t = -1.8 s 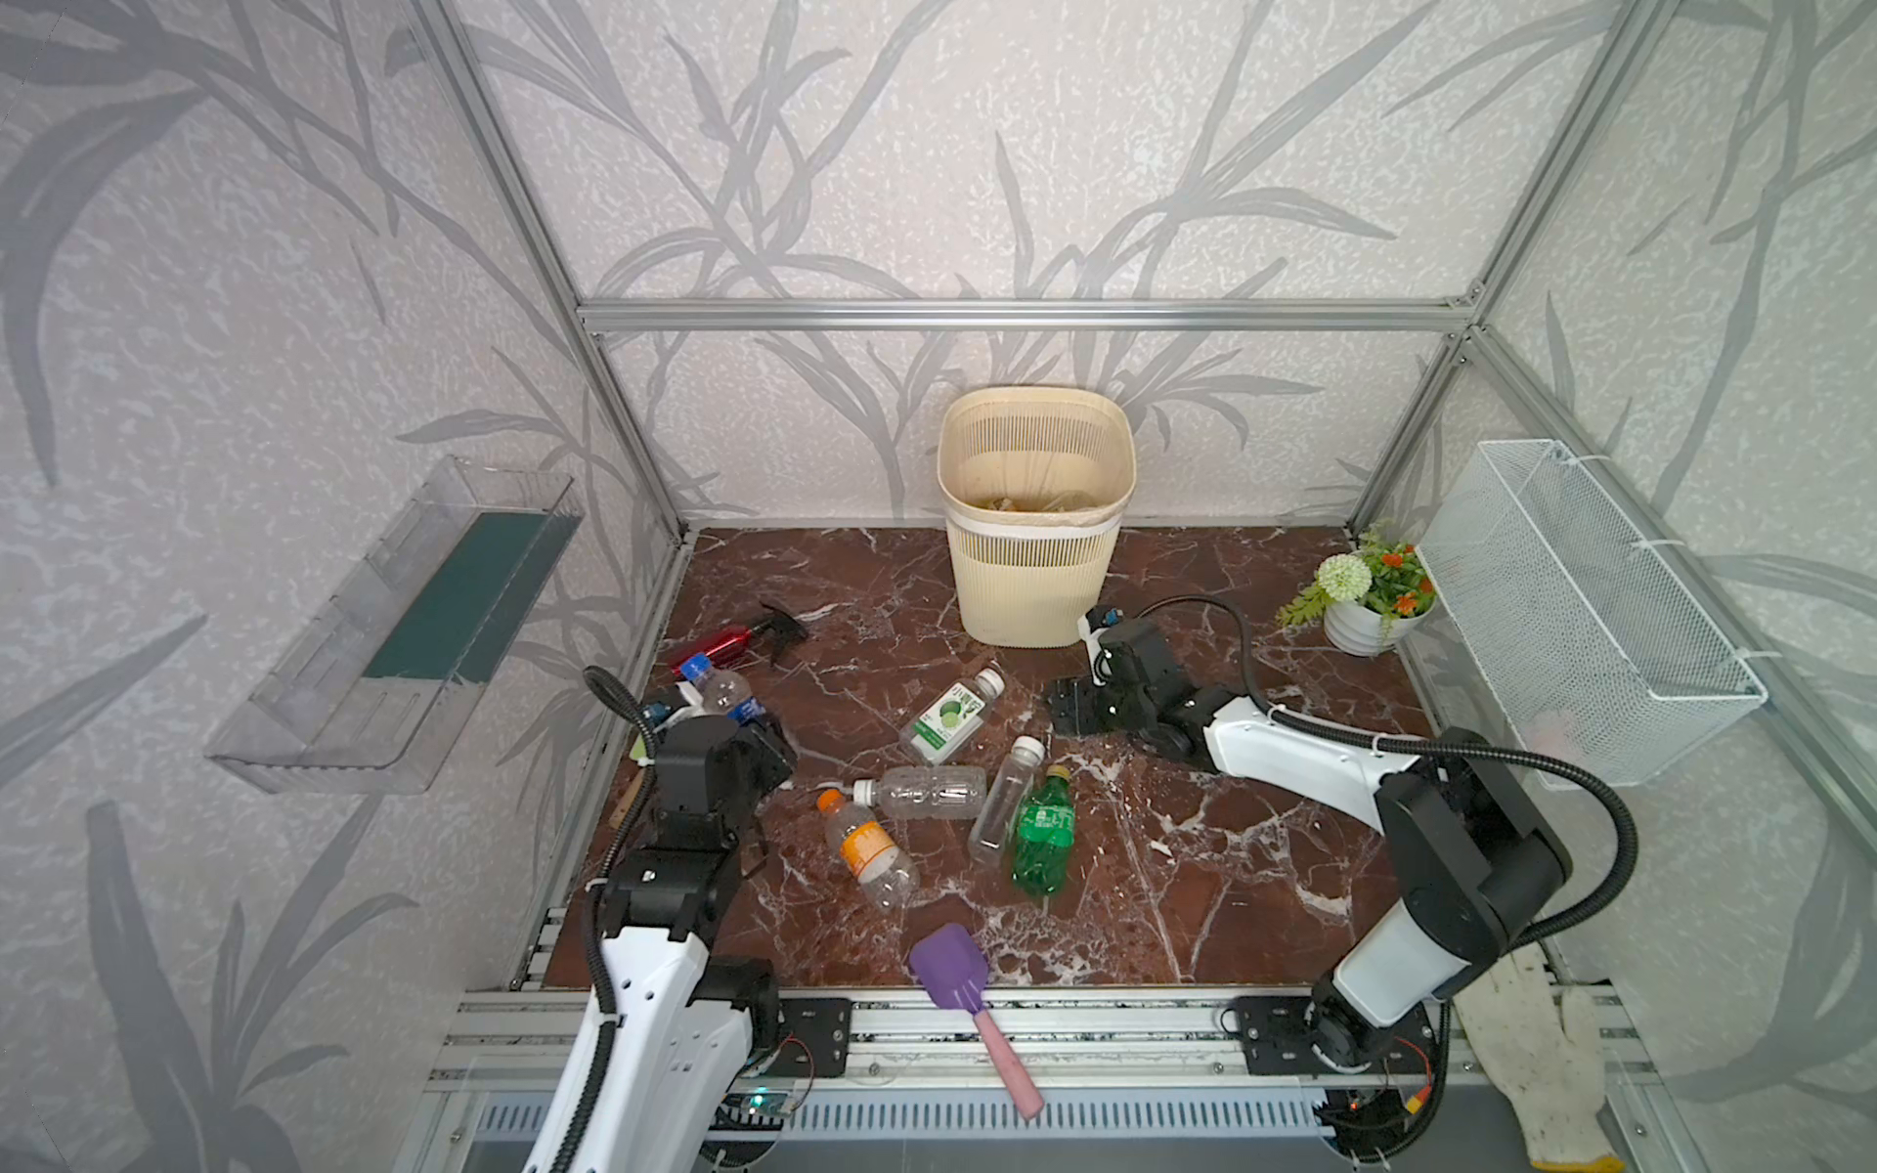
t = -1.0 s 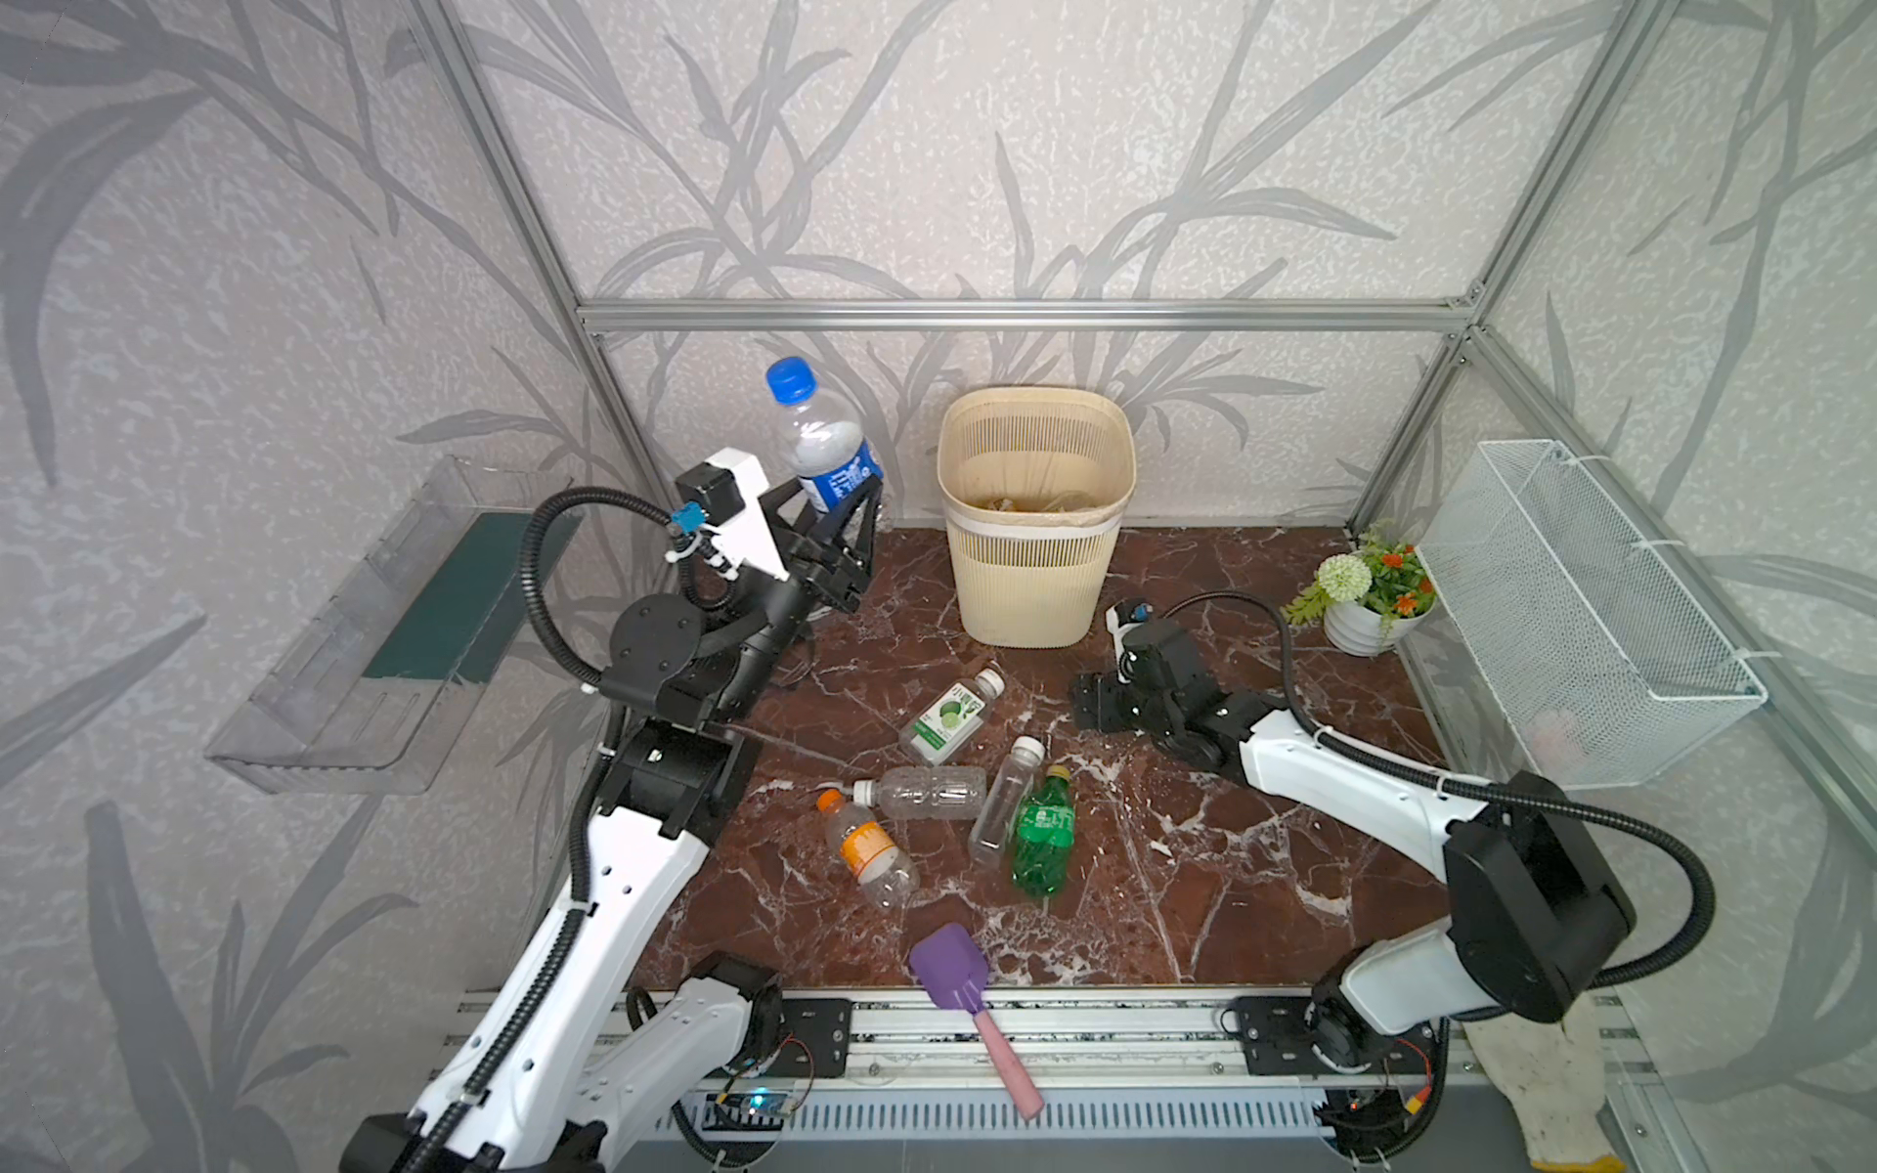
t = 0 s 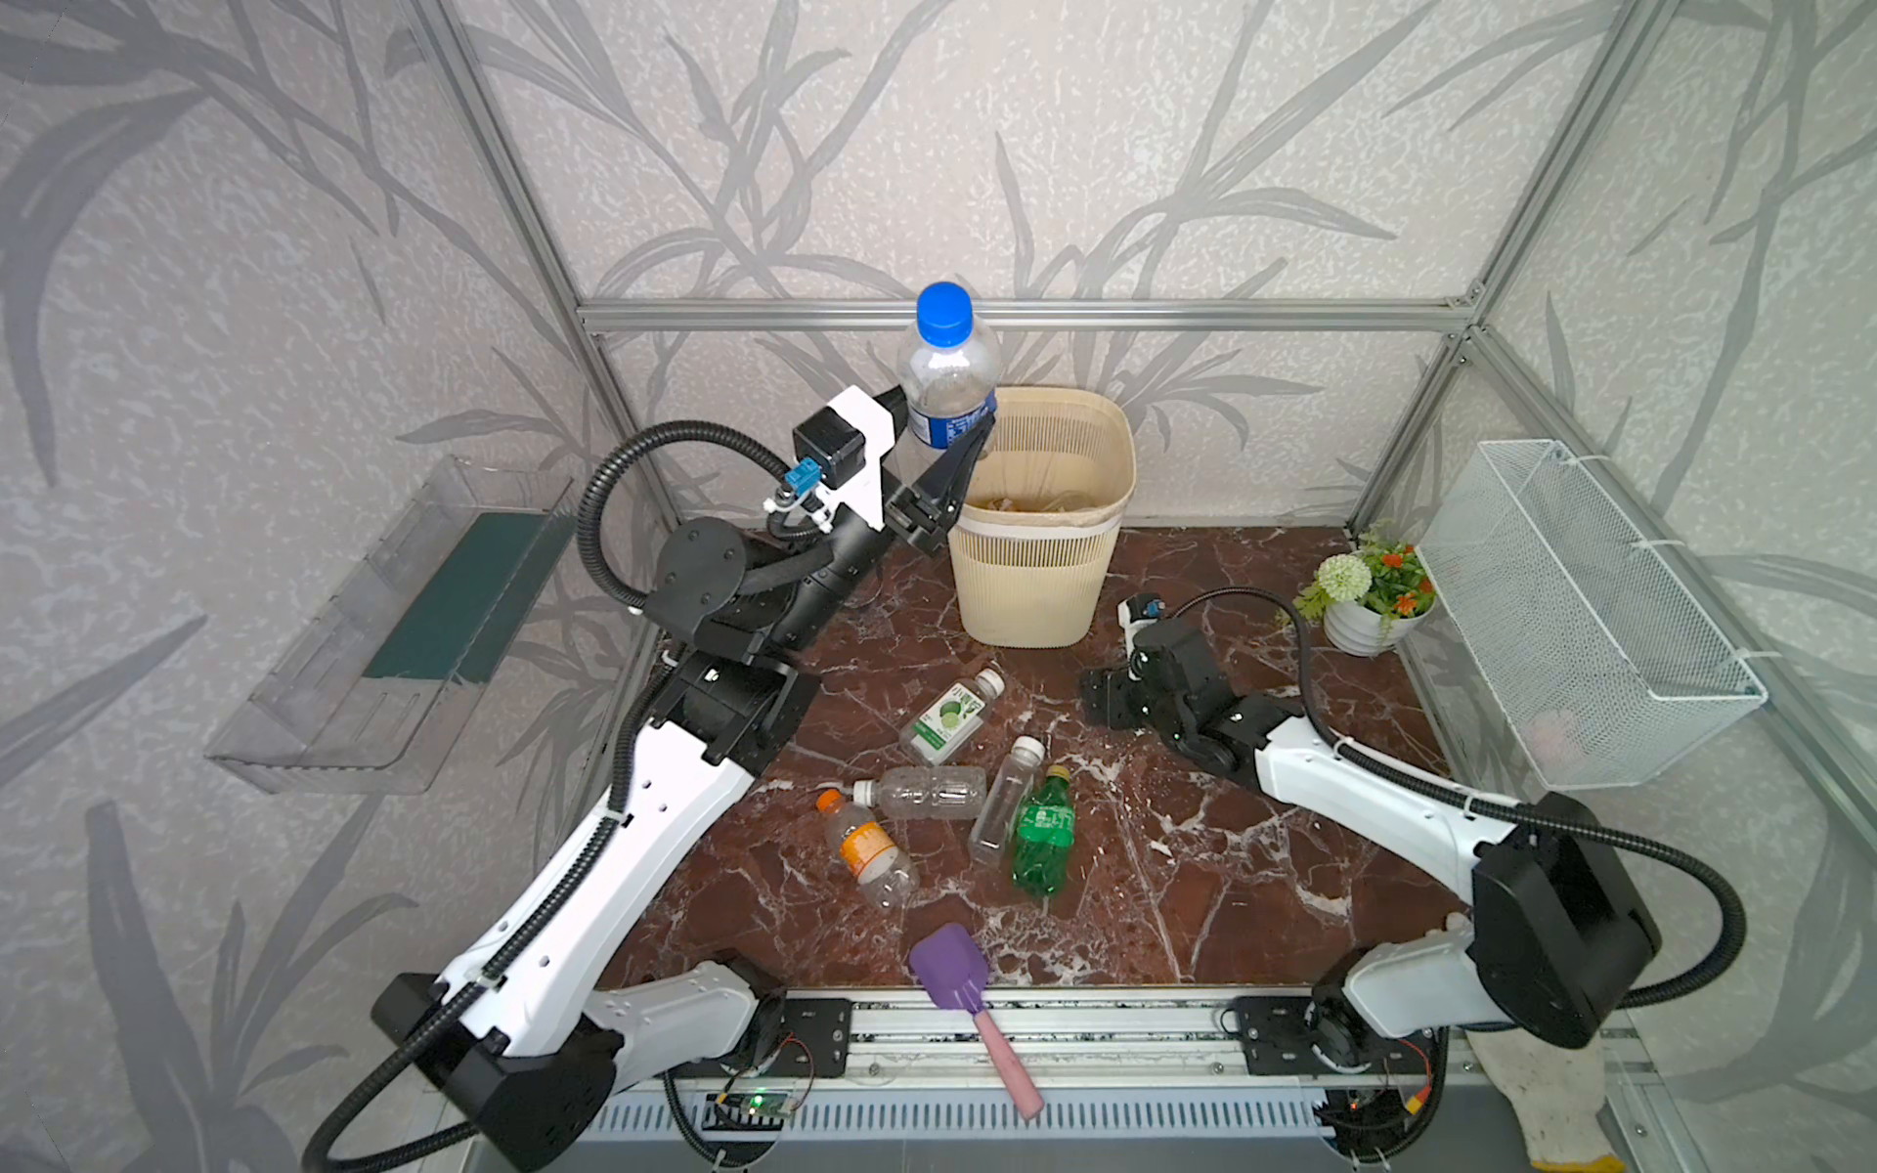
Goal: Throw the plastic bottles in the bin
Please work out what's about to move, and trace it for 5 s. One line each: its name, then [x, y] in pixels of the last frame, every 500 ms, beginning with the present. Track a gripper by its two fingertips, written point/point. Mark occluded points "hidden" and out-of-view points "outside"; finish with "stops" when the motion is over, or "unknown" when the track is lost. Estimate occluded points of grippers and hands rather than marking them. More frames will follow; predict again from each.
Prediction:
blue-capped water bottle: [947, 378] [974, 469] [980, 492] [988, 502] stops
green soda bottle: [1044, 833] [1044, 833] [1044, 833] [1044, 833] [1044, 833] [1051, 831] [1071, 828] [1091, 819] stops
robot's left gripper: [938, 374]/[989, 414] [956, 295]/[1047, 322] [842, 342]/[945, 367] [769, 557]/[847, 553] [769, 599]/[845, 593] stops
robot's right gripper: [1081, 680]/[1138, 674] [1085, 693]/[1142, 687] [1077, 698]/[1134, 692] [1050, 723]/[1111, 725] [1043, 803]/[1105, 813] [1024, 818]/[1082, 827] [1053, 806]/[1110, 814] [1089, 780]/[1153, 796] [1075, 793]/[1140, 831] [1060, 784]/[1115, 819] [1066, 786]/[1109, 807]

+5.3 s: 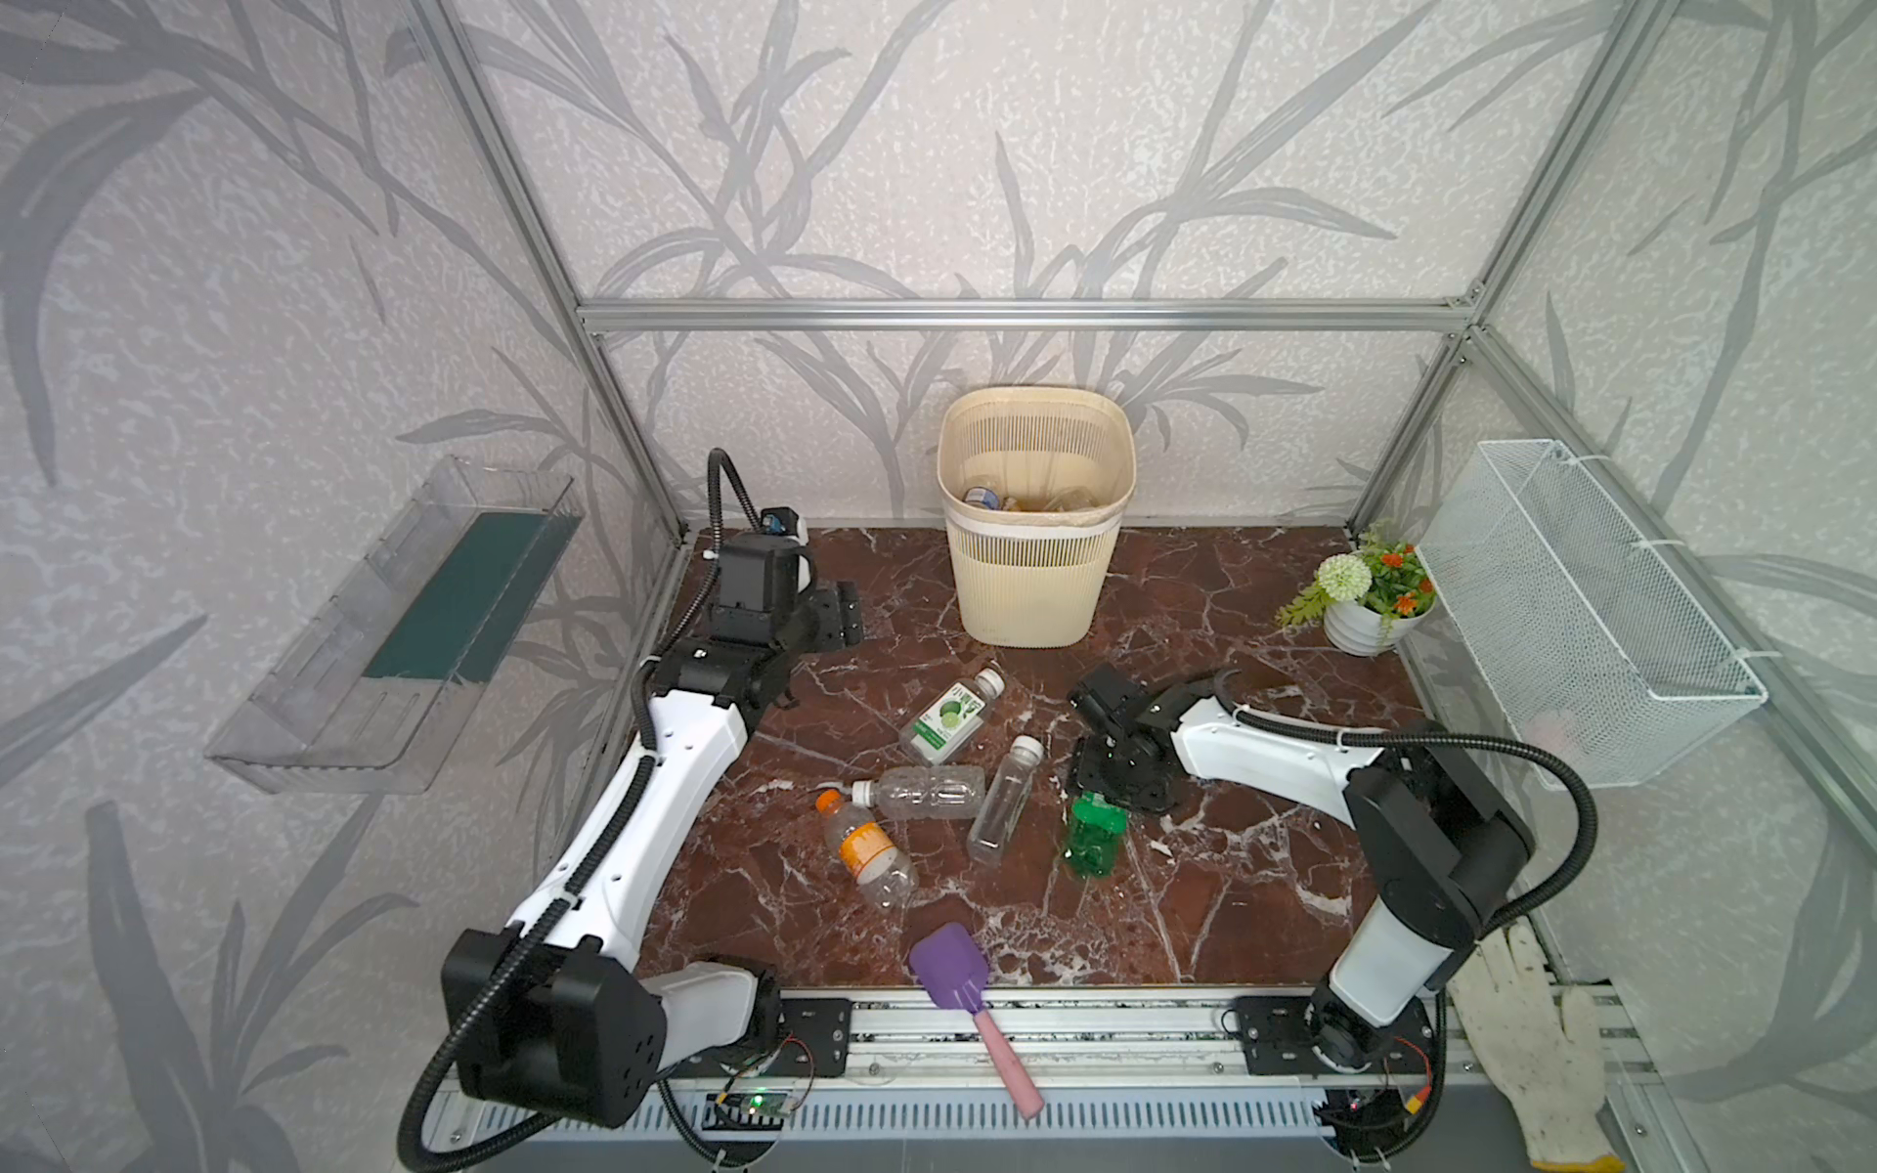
green soda bottle: [1100, 815] [1098, 817] [1105, 816] [1123, 792] [1164, 692] [1231, 595] [1202, 547] [1107, 525] [1032, 507] stops
robot's left gripper: [783, 601]/[852, 596] [783, 601]/[852, 596] [783, 601]/[852, 596] [783, 601]/[852, 596] [783, 601]/[852, 595] [776, 664]/[839, 645] [774, 726]/[829, 695] [763, 773]/[818, 736] [765, 787]/[824, 748] [790, 820]/[848, 778] [822, 872]/[876, 828]
robot's right gripper: [1076, 785]/[1130, 802] [1074, 797]/[1139, 808] [1080, 812]/[1140, 818] [1097, 789]/[1148, 795] [1129, 685]/[1178, 692] [1203, 575]/[1265, 562] [1240, 492]/[1314, 468] [1027, 372]/[1109, 348] [1154, 437]/[1248, 422] [1136, 595]/[1211, 590] [1121, 633]/[1191, 638]

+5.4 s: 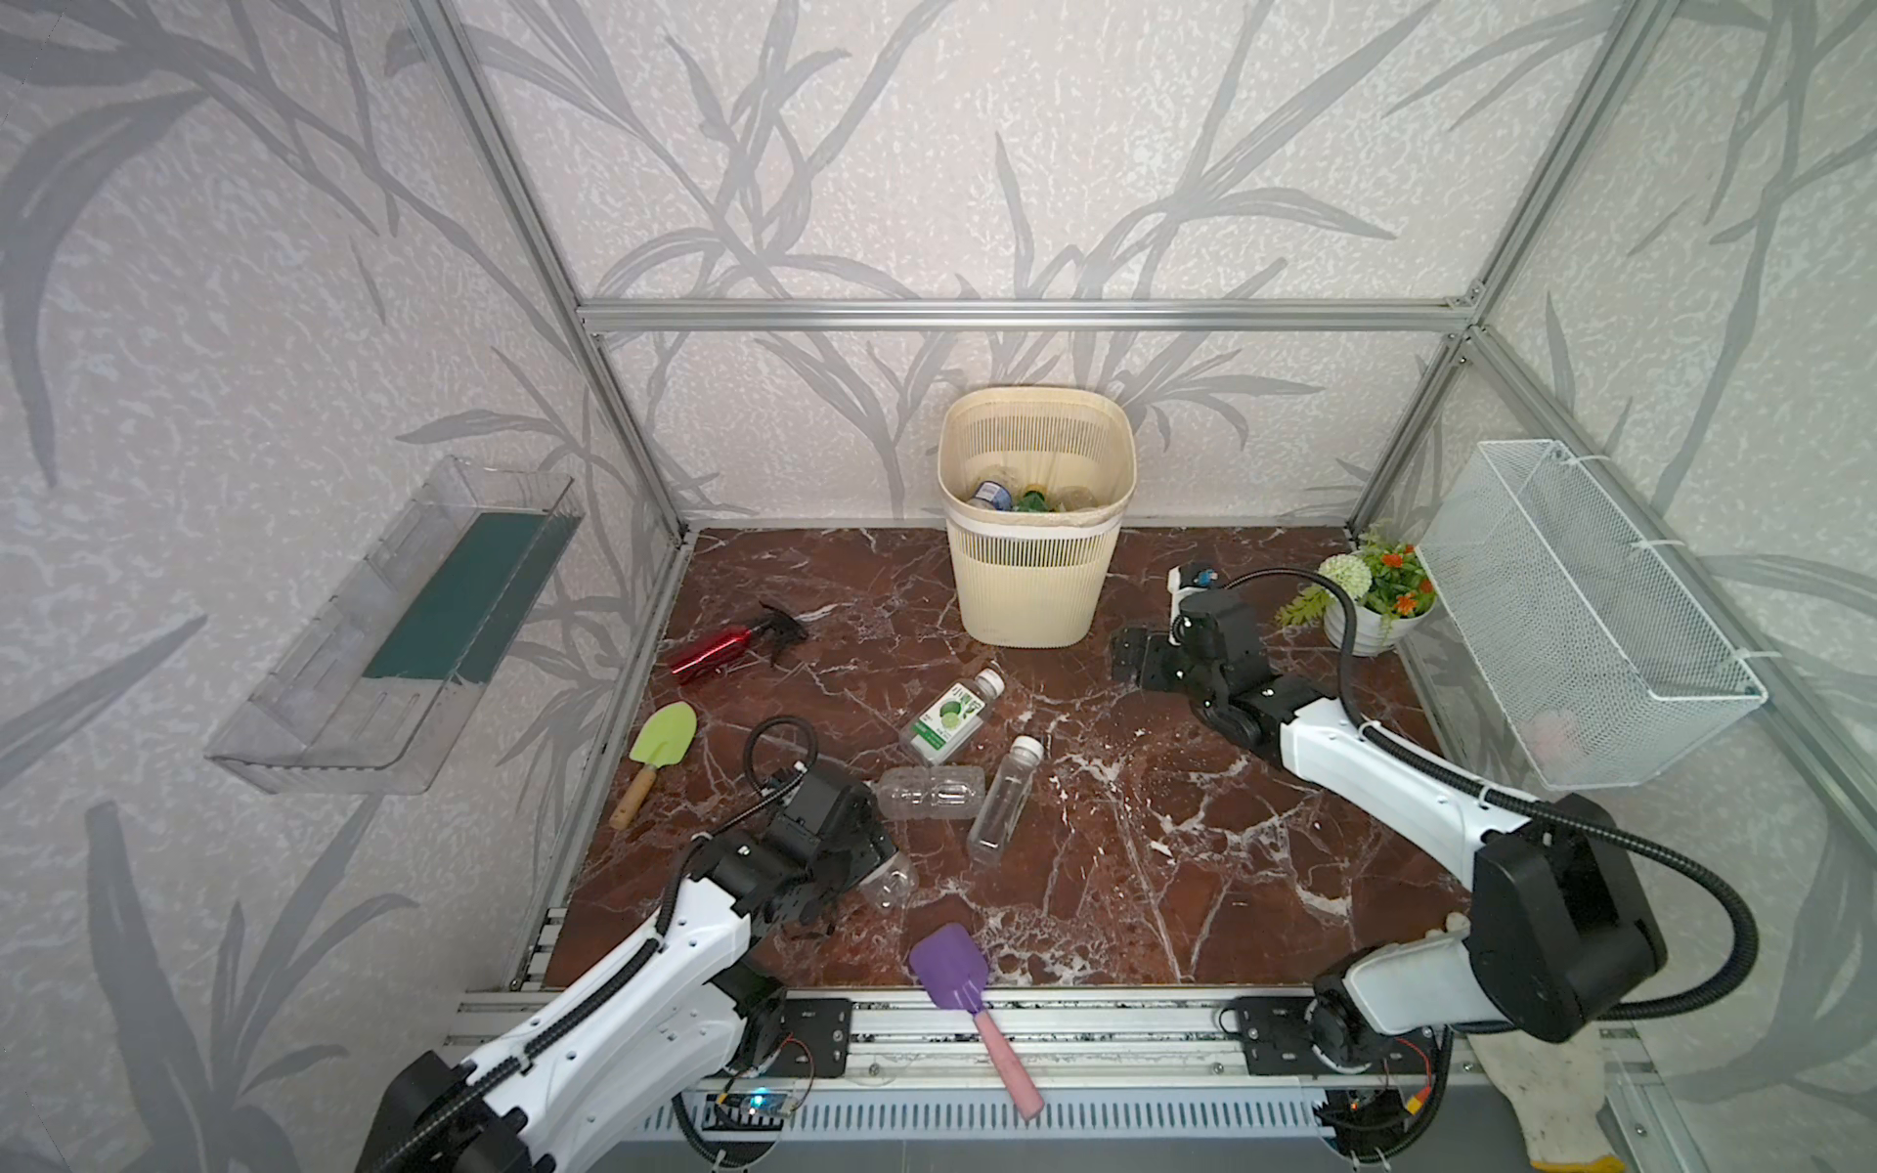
orange-label bottle: [868, 850] [865, 850] [849, 839] [810, 795] [792, 604] [837, 539] [893, 443] [980, 311] [1028, 494] [1048, 513] [1050, 516]
robot's left gripper: [829, 880]/[884, 837] [841, 868]/[887, 832] [836, 860]/[873, 833] [792, 801]/[831, 778] [786, 609]/[838, 605] [850, 485]/[909, 512] [875, 444]/[936, 493] [963, 254]/[1053, 296] [869, 334]/[967, 368] [821, 544]/[901, 566] [795, 597]/[876, 606]
robot's right gripper: [1113, 637]/[1181, 643] [1108, 642]/[1174, 649] [1107, 641]/[1172, 648] [1107, 657]/[1171, 662] [1102, 667]/[1166, 669] [1117, 657]/[1183, 660] [1123, 658]/[1189, 661] [1111, 667]/[1177, 667] [1108, 671]/[1175, 672] [1067, 702]/[1133, 710] [994, 750]/[1057, 755]

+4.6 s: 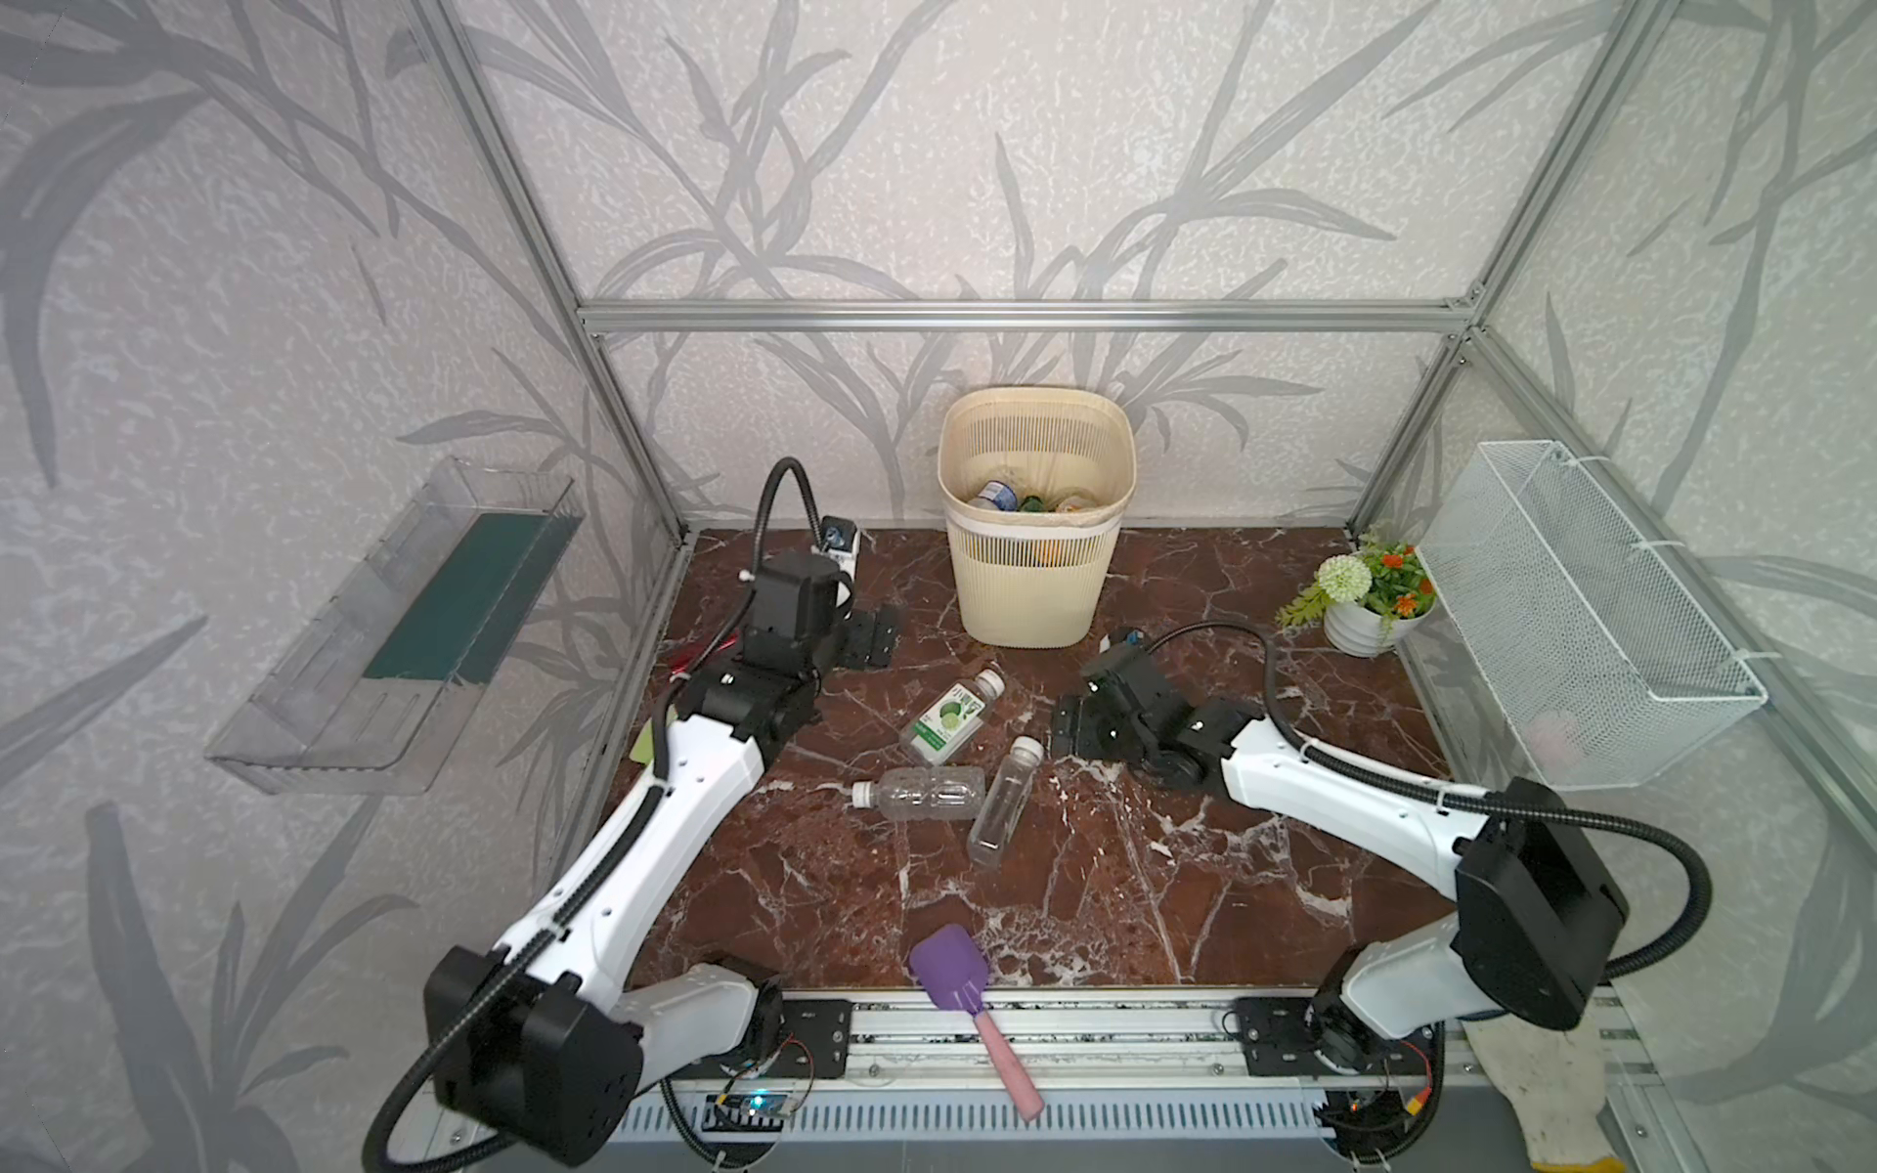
clear bottle with pale label: [1003, 801] [1003, 801] [1008, 804] [1021, 809] [1042, 818] [1046, 831] [1052, 830] [1068, 815] [1097, 696] [1161, 580] [1234, 513]
robot's right gripper: [1052, 719]/[1118, 726] [991, 763]/[1049, 769] [993, 776]/[1042, 783] [1012, 772]/[1056, 777] [1020, 772]/[1065, 777] [1018, 795]/[1085, 795] [1022, 820]/[1079, 817] [1040, 808]/[1089, 808] [1068, 688]/[1114, 688] [1133, 576]/[1187, 563] [1206, 522]/[1272, 507]

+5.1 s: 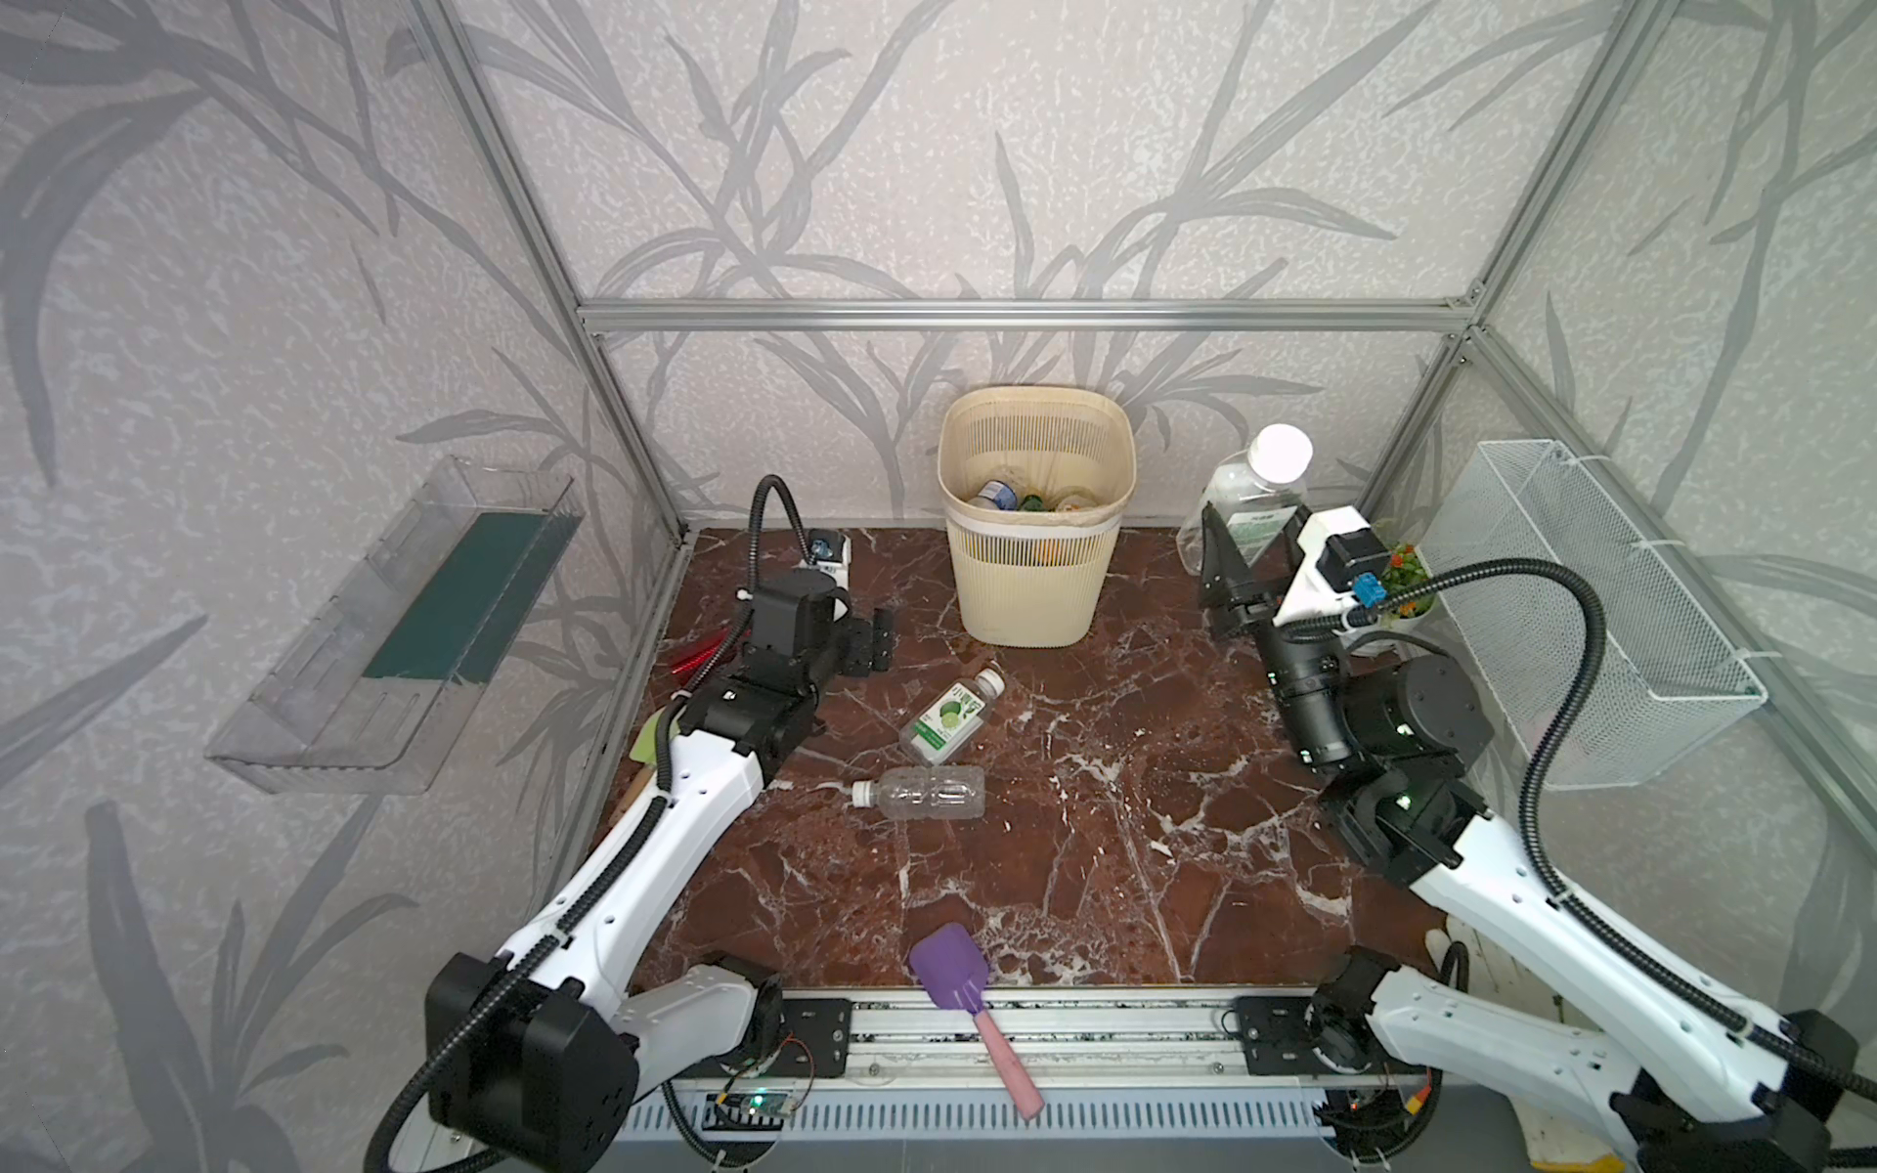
clear bottle with pale label: [1244, 504] [1035, 457] stops
clear unlabelled bottle: [921, 792] [921, 792] [921, 792] [921, 792] [921, 792] [921, 792] [921, 797] [923, 798] [940, 741] [919, 657] [947, 541]
robot's left gripper: [812, 603]/[884, 611] [809, 600]/[883, 609] [832, 611]/[906, 627] [891, 688]/[950, 744] [908, 756]/[941, 825] [927, 765]/[951, 836] [929, 773]/[947, 838] [933, 776]/[946, 818] [936, 725]/[960, 764] [898, 630]/[947, 661] [872, 551]/[935, 591]
robot's right gripper: [1206, 508]/[1274, 493] [1077, 379]/[1167, 366] [1151, 478]/[1241, 467] [1155, 608]/[1230, 603] [1148, 613]/[1217, 613] [1149, 629]/[1216, 630] [1151, 628]/[1217, 631] [1156, 630]/[1221, 634] [1151, 635]/[1214, 639] [1089, 694]/[1150, 687] [1070, 707]/[1133, 694]

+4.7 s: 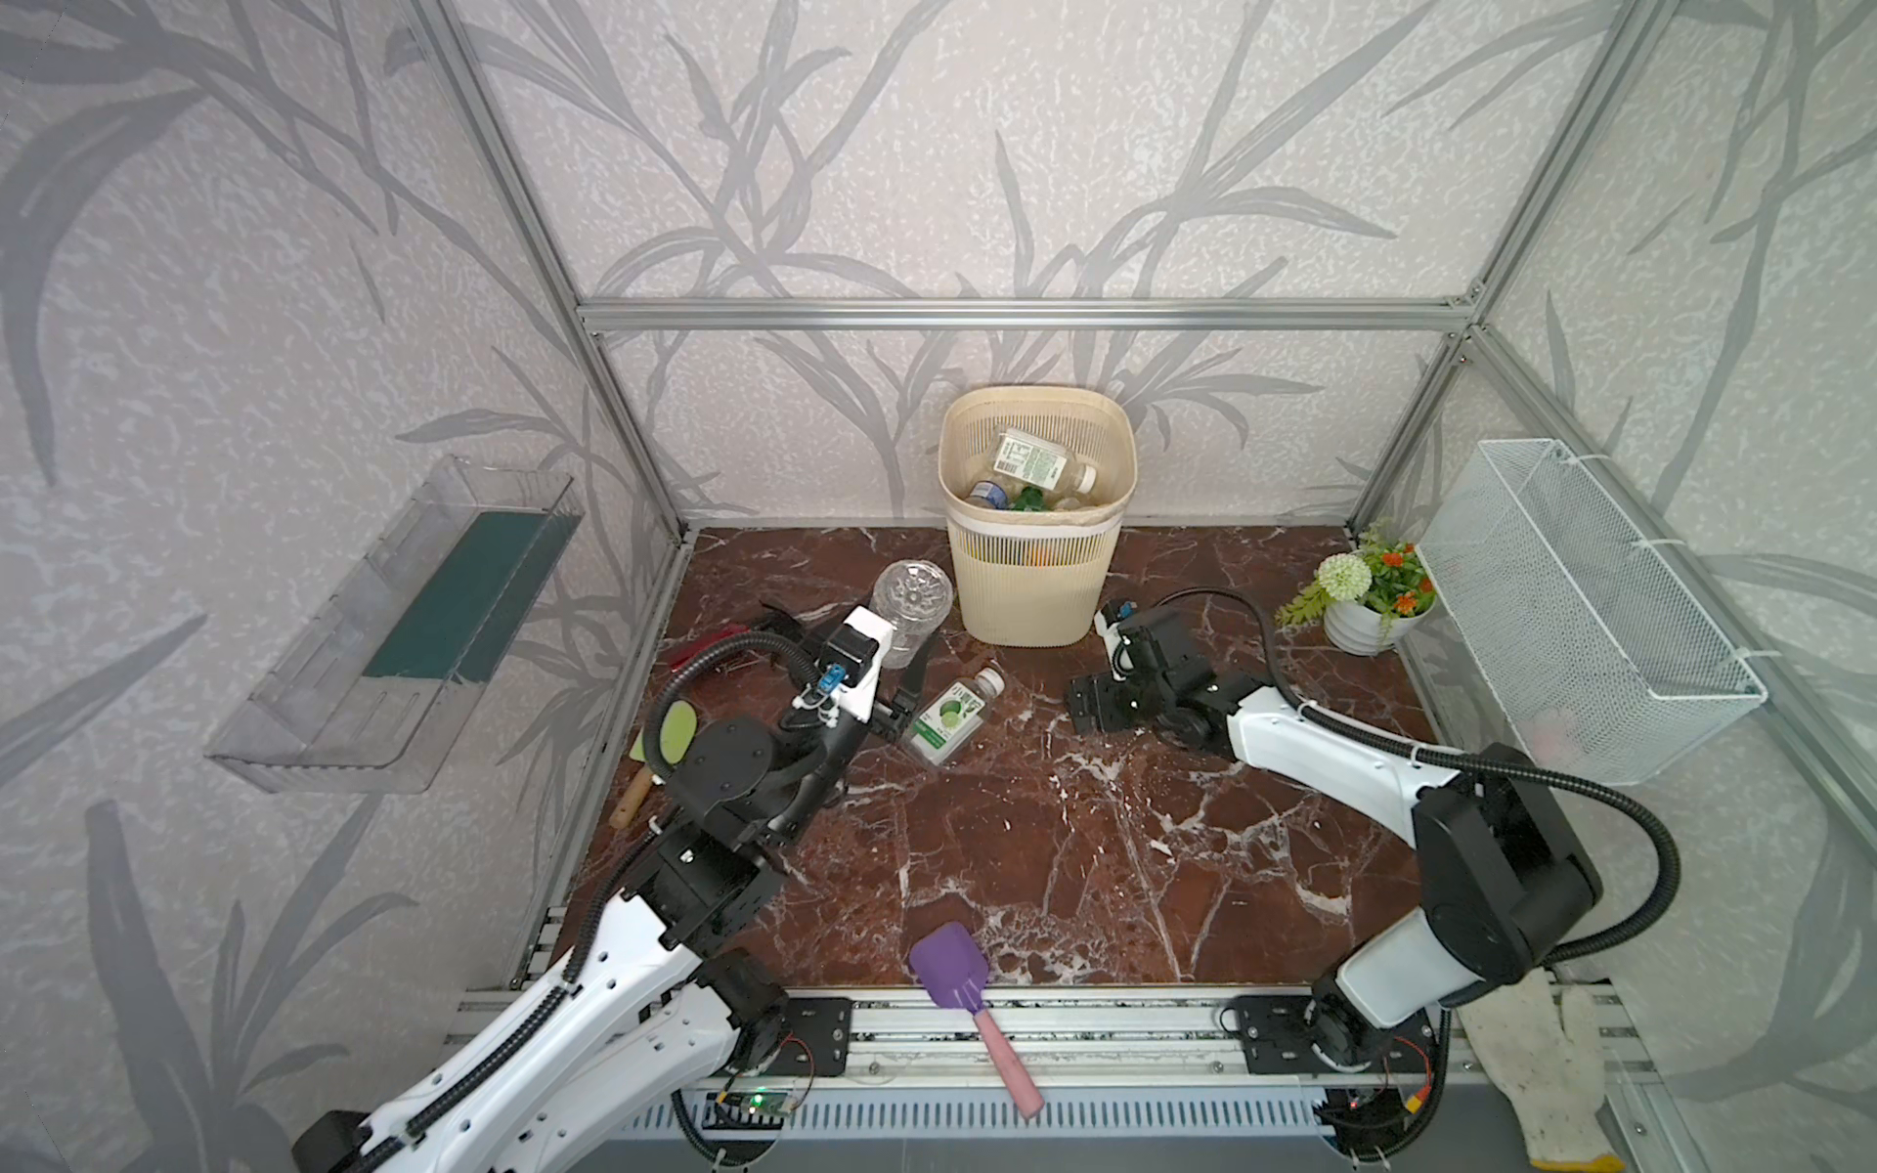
clear unlabelled bottle: [903, 616] [985, 474] [1050, 371] [1019, 478] stops
bottle with green-and-white label: [950, 718] [950, 718] [950, 718] [950, 718] [950, 718] [950, 718] [950, 718] [949, 718] [945, 718] [955, 722] [999, 729]
robot's left gripper: [884, 594]/[939, 628] [895, 492]/[963, 542] [1031, 320]/[1111, 372] [897, 334]/[1000, 377] [779, 562]/[866, 580] [762, 579]/[851, 586] [768, 584]/[855, 590] [765, 584]/[851, 589] stops
robot's right gripper: [1066, 699]/[1127, 687] [1075, 705]/[1140, 692] [1077, 715]/[1141, 703] [1070, 715]/[1134, 703] [1044, 682]/[1105, 684] [974, 686]/[1040, 702] [941, 692]/[1007, 713] [921, 695]/[984, 724] [905, 691]/[965, 724] [921, 714]/[979, 742] [976, 731]/[1020, 747]

